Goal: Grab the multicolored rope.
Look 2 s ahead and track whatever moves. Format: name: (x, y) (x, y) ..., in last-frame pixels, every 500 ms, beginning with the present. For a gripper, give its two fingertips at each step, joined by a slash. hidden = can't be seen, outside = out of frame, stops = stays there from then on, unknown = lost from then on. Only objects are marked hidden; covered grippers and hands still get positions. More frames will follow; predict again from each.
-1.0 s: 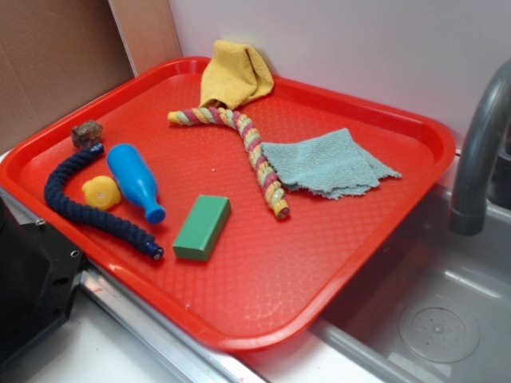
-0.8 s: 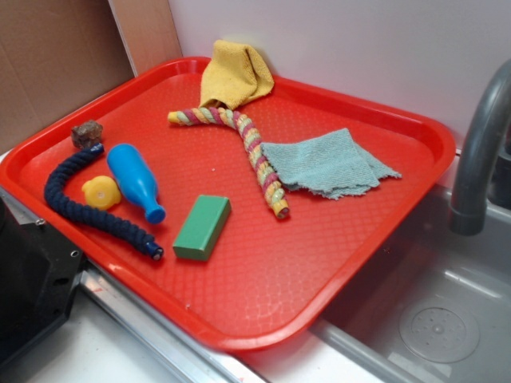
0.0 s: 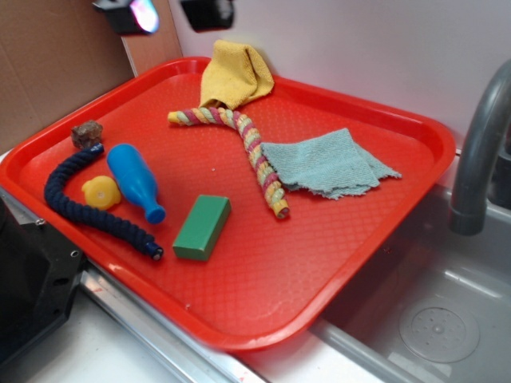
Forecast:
multicolored rope: (249, 137) (249, 137) (251, 137) (234, 150) (192, 161)
green block: (202, 227) (202, 227) (202, 227) (200, 229) (187, 243)
robot's right gripper: (153, 36)/(213, 29) (197, 99)/(253, 94) (233, 127)/(287, 127) (224, 144)/(262, 145) (195, 147)/(217, 149)

